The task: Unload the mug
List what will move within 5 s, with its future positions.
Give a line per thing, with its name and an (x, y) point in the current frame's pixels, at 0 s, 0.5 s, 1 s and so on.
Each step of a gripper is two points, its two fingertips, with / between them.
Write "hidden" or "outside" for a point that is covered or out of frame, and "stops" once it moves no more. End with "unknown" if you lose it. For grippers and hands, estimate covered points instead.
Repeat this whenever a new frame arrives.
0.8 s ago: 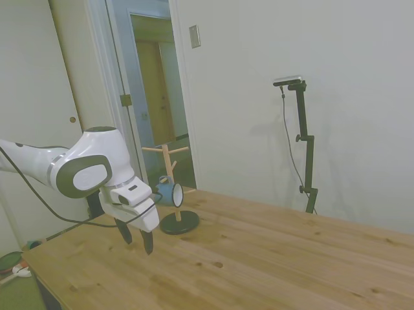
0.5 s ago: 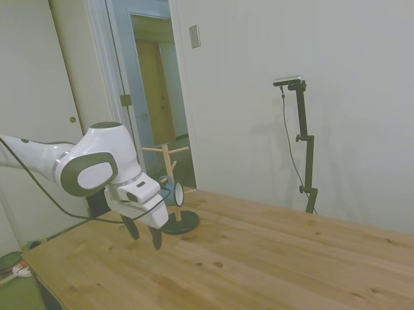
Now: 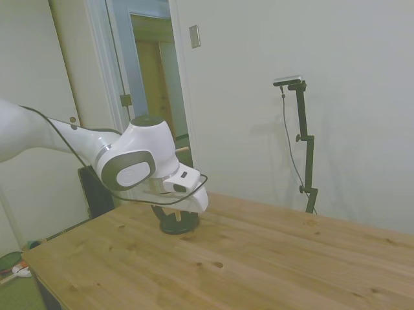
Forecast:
robot gripper: (164, 222)/(190, 220) (164, 198)/(192, 201) (163, 199)/(188, 201) (162, 200)/(184, 200) (160, 201)/(181, 199) (157, 202)/(178, 198) (156, 202)/(175, 197) (157, 201)/(171, 197) (158, 200)/(166, 197) (158, 199)/(162, 197) (154, 196)/(157, 194)

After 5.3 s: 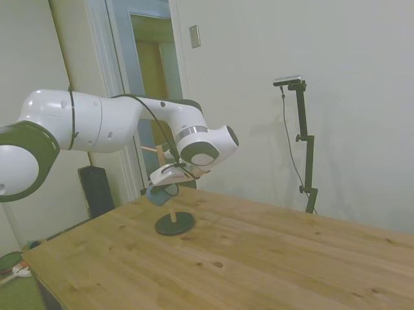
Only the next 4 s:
blue enamel mug: (162, 192) (152, 199) (142, 206) (158, 218) (190, 232) (222, 246) (238, 255) (242, 259) (247, 264)
robot gripper: (151, 194)/(155, 193) (141, 202)/(145, 200) (131, 209)/(135, 207) (146, 220)/(149, 219) (176, 235)/(180, 233) (206, 249)/(210, 248) (219, 257)/(225, 256) (221, 261)/(230, 260) (222, 265)/(235, 263)

